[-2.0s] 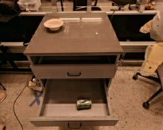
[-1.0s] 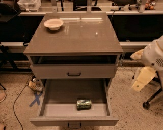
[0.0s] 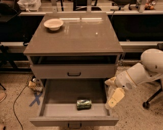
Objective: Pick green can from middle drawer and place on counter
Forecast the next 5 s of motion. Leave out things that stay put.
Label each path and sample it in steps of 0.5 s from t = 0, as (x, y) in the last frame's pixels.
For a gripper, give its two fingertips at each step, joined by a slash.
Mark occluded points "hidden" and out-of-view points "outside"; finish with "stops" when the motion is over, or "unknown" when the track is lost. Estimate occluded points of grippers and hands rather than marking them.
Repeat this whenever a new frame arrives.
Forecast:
robot gripper: (107, 107)/(105, 82) (100, 108)/(100, 84) (88, 108)/(92, 85) (88, 107)/(92, 85) (87, 106)/(92, 85) (84, 106)/(90, 85) (81, 106)/(88, 85) (81, 108)/(87, 87) (80, 109)/(86, 89) (80, 110)/(86, 92) (80, 108)/(85, 95)

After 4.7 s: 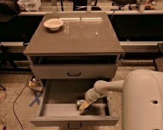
green can: (84, 104) (84, 103) (84, 101) (85, 96) (90, 92) (94, 89) (102, 78) (111, 60) (113, 47) (111, 39) (110, 31)
robot gripper: (80, 110)/(86, 92) (81, 107)/(85, 96) (81, 104)/(84, 95) (83, 100)/(84, 90) (89, 97)/(89, 86) (93, 95)/(94, 83) (100, 84)/(101, 71) (109, 67)/(110, 52) (111, 54)/(112, 39) (109, 46)/(110, 32) (107, 38)/(108, 24)

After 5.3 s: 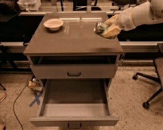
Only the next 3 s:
green can: (105, 30) (99, 31) (93, 31) (88, 32) (86, 34) (85, 35) (84, 37)
robot gripper: (102, 35)/(104, 23) (96, 35)/(97, 24) (90, 35)/(91, 25) (86, 36)/(87, 26) (85, 38)/(87, 25) (85, 40)/(89, 23) (86, 42)/(91, 21)

